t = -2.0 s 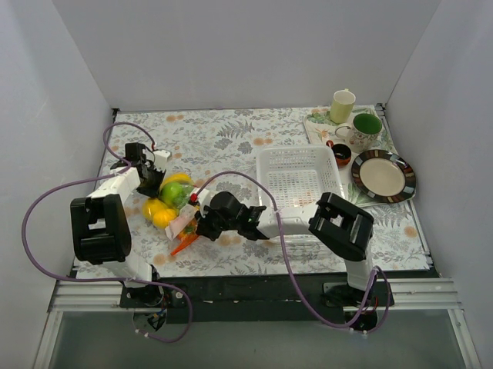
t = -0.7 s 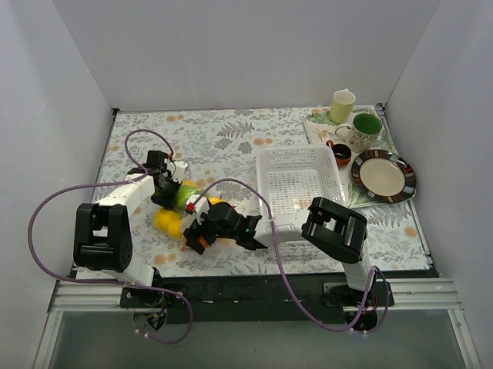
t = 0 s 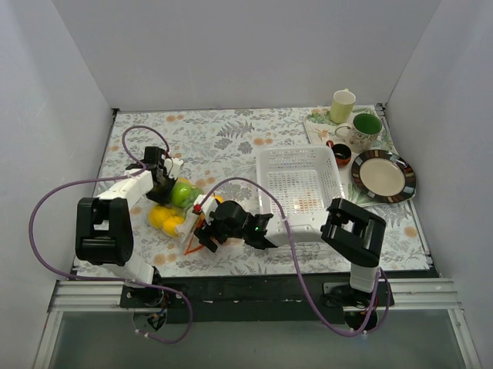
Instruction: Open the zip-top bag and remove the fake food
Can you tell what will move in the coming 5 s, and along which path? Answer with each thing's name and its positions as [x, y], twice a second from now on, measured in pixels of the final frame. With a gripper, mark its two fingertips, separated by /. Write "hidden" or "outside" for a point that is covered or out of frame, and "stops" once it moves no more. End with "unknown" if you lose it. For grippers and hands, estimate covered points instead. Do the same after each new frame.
orange-red toy tomato: [202, 230] [242, 177] [282, 171] [283, 181] [285, 177] [287, 179] [289, 183] stops
yellow toy bell pepper: [213, 207] [210, 208] [212, 208] [214, 208] [214, 208] hidden hidden hidden hidden [203, 195] [214, 202]
robot's right gripper: [200, 240]/[211, 221] [231, 190]/[249, 174] [282, 169]/[304, 163] [281, 180]/[305, 173] [239, 200]/[239, 200] [214, 233]/[217, 230] [195, 226]/[215, 212] [207, 216]/[229, 205] [200, 206]/[223, 196] [201, 205]/[221, 198] [215, 210]/[228, 205]

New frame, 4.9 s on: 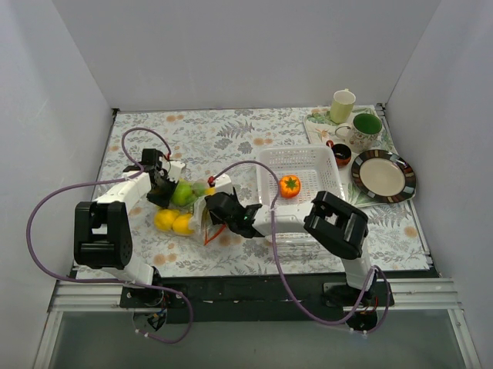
orange-red toy tomato: [290, 186] [290, 186] [291, 185] [291, 176] [291, 182] stops
yellow toy bell pepper: [212, 200] [222, 213] [257, 191] [295, 215] [314, 226] [316, 221] [318, 217] [320, 217] [320, 217] hidden hidden
green toy grapes: [198, 194] [206, 205] [211, 205] [213, 204] [214, 205] [213, 206] [212, 208] hidden hidden hidden [218, 222]
yellow toy pear: [166, 219] [166, 218] [167, 207] [170, 207] [172, 205] [171, 206] stops
green toy apple: [181, 193] [183, 194] [189, 188] [190, 188] [192, 188] [191, 188] [190, 188] stops
robot's left gripper: [166, 207]/[167, 207] [166, 204]/[167, 205] [166, 194]/[167, 194] [169, 193]/[170, 193] [170, 190]/[171, 190] [169, 192]/[170, 192] [169, 193]/[170, 193] stops
robot's right gripper: [214, 210]/[227, 205] [225, 231]/[236, 223] [253, 212]/[265, 204] [284, 207]/[309, 201] [250, 209]/[271, 195] [236, 221]/[236, 221] [214, 232]/[214, 232] [201, 218]/[220, 207] [205, 218]/[225, 208] [203, 216]/[212, 211] [219, 224]/[222, 221]

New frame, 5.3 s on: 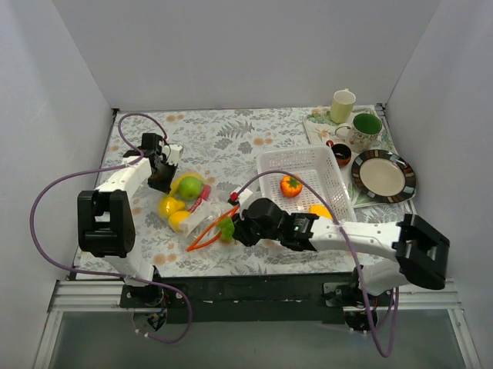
green toy grapes: [226, 228] [255, 213] [278, 211] [301, 208] stops
robot's left gripper: [168, 192]/[169, 192] [168, 192]/[169, 192] [171, 193]/[172, 193] [169, 199]/[170, 200] stops
robot's right gripper: [233, 235]/[236, 232] [278, 200]/[283, 198] [290, 203]/[316, 198] [245, 213]/[267, 199] [210, 231]/[226, 215] [201, 233]/[215, 218] [213, 226]/[223, 215] [219, 231]/[226, 222] [205, 229]/[215, 215] [199, 229]/[209, 215] [210, 220]/[213, 217]

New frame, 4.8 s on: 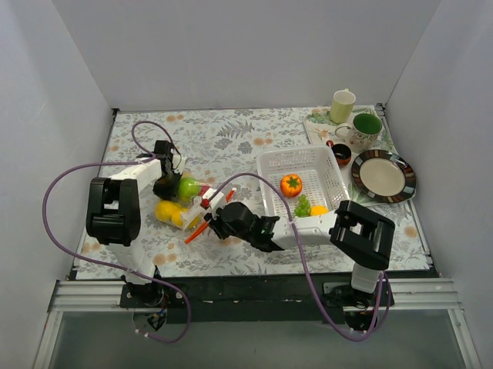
orange-red toy tomato: [291, 185] [291, 185] [291, 185] [291, 185] [291, 185] [291, 185] [291, 185] hidden hidden [283, 175] [283, 175]
green toy grapes: [302, 208] [302, 208] [302, 208] [302, 208] hidden [302, 208] [302, 208] [296, 219] [296, 219] [300, 213] [302, 209]
yellow toy lemon: [183, 218] [183, 219] [183, 220] [181, 221] [181, 224] [188, 223] [224, 204] [275, 180] [279, 194] [283, 197] [285, 197]
red toy chili pepper: [200, 200] [200, 200] [200, 200] hidden [206, 211] [206, 210] [201, 204] [202, 202] [206, 202] stops
yellow toy pear: [166, 211] [166, 211] [166, 211] [166, 212] [167, 215] [169, 217] [171, 215] [172, 215] stops
robot's right gripper: [208, 223]/[212, 218] [214, 212]/[216, 210] [209, 218]/[211, 215] [186, 231]/[199, 214] [178, 235]/[192, 217] [190, 233]/[198, 222] [221, 215]/[234, 203] [275, 185]/[292, 181] [281, 182]/[307, 176] [241, 203]/[241, 203] [217, 210]/[217, 210]

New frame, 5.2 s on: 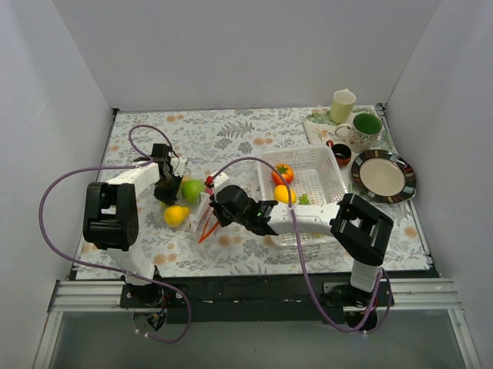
clear zip-top bag with orange zipper: [193, 207] [193, 207] [189, 205] [190, 205] [192, 206] [192, 209] [197, 208] [202, 209] [203, 212] stops
green toy grapes: [302, 209] [302, 209] [300, 214] [300, 214] [300, 214] [299, 214] [297, 219] [298, 216] [301, 209] stops
red toy chili pepper: [206, 202] [206, 202] hidden hidden [218, 217] [238, 207] [288, 193] [319, 180] stops
yellow toy pear: [176, 215] [176, 215] [174, 215] [175, 216] [176, 216] [175, 217] [179, 214] [190, 213] [200, 221] stops
green toy apple: [193, 191] [193, 191] [193, 190] [192, 191] [192, 191] [192, 193] [195, 193] [201, 193] [206, 198] stops
yellow toy banana: [179, 188] [179, 188] [179, 188] [179, 188] [179, 188] [177, 190] [179, 190] [185, 196] [191, 207] stops
robot's left gripper: [172, 205]/[173, 205] [172, 205]/[173, 205] [172, 205]/[173, 205] [172, 205]/[173, 206] [171, 206]/[172, 206] [171, 206]/[172, 206] [170, 206]/[171, 206] [176, 185]/[177, 185] [174, 205]/[175, 205] stops
robot's right gripper: [214, 212]/[214, 212] [213, 214]/[213, 214] [198, 213]/[214, 203] [195, 208]/[211, 200] [216, 212]/[221, 209] [226, 206]/[231, 203] [291, 189]/[304, 185] [266, 193]/[285, 185] [242, 223]/[252, 215] [230, 226]/[235, 221] [223, 224]/[226, 222]

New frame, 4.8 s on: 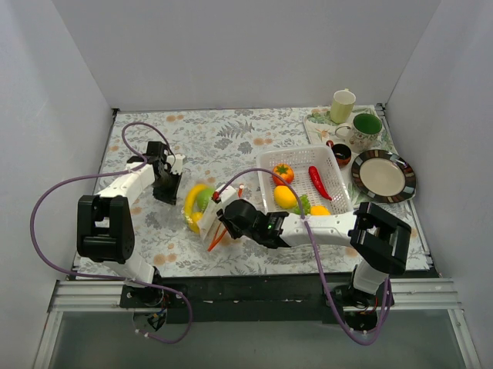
clear zip-top bag with orange zipper: [203, 212] [201, 214] [198, 216] [198, 221] [199, 223] [194, 222] stops
green toy grapes: [301, 209] [301, 209] [301, 209] [301, 209] [301, 210] [297, 217] [297, 219] [297, 218] [300, 212] stops
yellow toy pear: [199, 221] [196, 224] [193, 224] hidden hidden hidden hidden [303, 173] [301, 178] stops
green toy apple: [207, 200] [205, 204] [204, 205] [208, 206] [208, 209] [202, 210] stops
robot's left gripper: [175, 204]/[176, 204] [175, 208]/[176, 209] [177, 214]/[178, 214] [181, 222]/[182, 222] [172, 216]/[173, 216] [166, 203]/[167, 204] stops
robot's right gripper: [225, 225]/[229, 221] [208, 236]/[221, 222] [194, 239]/[209, 221] [181, 239]/[195, 221] [198, 240]/[210, 224] [225, 205]/[242, 192] [279, 176]/[304, 171] [241, 191]/[255, 184] [202, 231]/[202, 231] [200, 240]/[200, 240] [207, 234]/[212, 230]

